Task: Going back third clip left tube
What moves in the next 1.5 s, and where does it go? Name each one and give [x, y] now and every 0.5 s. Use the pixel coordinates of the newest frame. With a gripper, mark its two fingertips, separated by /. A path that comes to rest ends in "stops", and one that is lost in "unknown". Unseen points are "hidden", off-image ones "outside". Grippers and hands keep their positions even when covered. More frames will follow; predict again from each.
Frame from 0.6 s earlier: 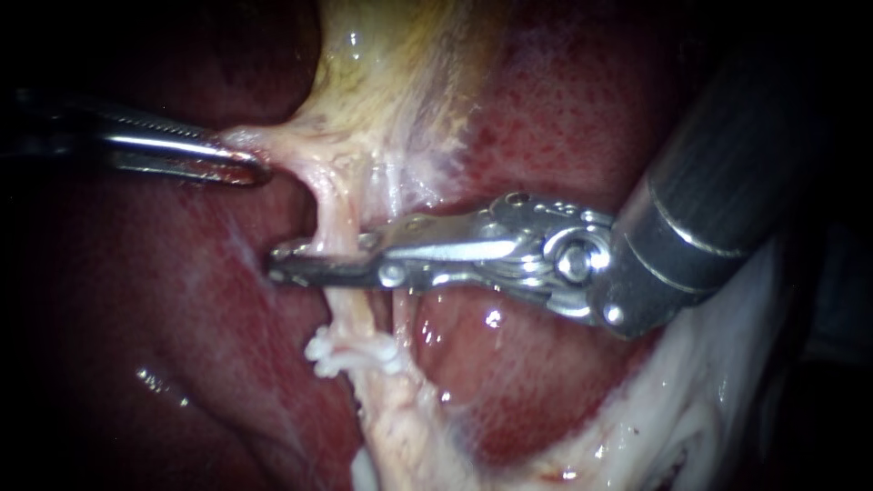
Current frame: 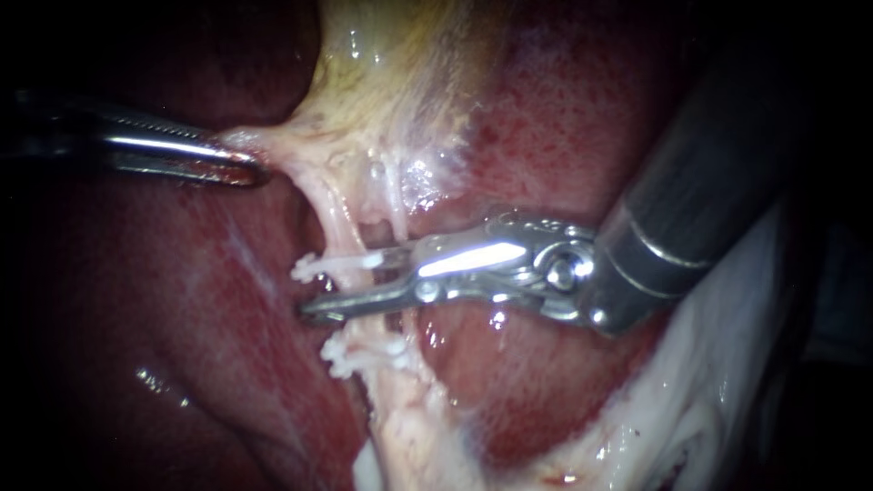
white surgical clip: [337, 265] [334, 265] [338, 265] [374, 265]
left gripper: [265, 176]/[255, 155] [259, 177]/[251, 157] [265, 176]/[255, 155] [315, 198]/[308, 179]
right gripper: [311, 262]/[299, 312] [438, 248]/[430, 336] [522, 254]/[525, 345] [539, 237]/[540, 329]

